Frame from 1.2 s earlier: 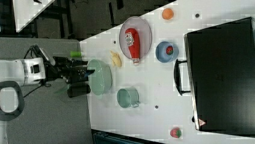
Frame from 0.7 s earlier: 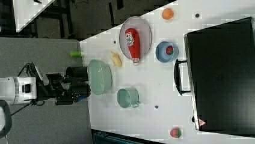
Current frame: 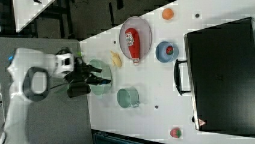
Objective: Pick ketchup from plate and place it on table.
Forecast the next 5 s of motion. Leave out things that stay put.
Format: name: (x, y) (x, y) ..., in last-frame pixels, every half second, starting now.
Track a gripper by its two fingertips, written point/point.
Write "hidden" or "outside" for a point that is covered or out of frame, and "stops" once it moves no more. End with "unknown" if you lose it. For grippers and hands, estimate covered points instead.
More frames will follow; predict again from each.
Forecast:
red ketchup bottle: (133, 45) (133, 45) (133, 45) (133, 45) (133, 44) (133, 43) (123, 43) (113, 44) (117, 53) (137, 73) (150, 87)
black robot gripper: (111, 82)/(102, 71) (123, 70)/(116, 66) (131, 60)/(123, 59) (138, 51)/(127, 52) (140, 46)/(129, 47) (139, 44)/(129, 45) (130, 44)/(120, 46) (120, 45)/(109, 47) (124, 56)/(113, 56) (143, 76)/(132, 76) (152, 88)/(142, 87)

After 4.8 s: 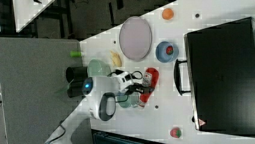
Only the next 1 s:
red ketchup bottle: (149, 86) (151, 88) (154, 89)
black robot gripper: (154, 90)/(144, 89) (149, 86)/(138, 83) (144, 83)/(132, 76)

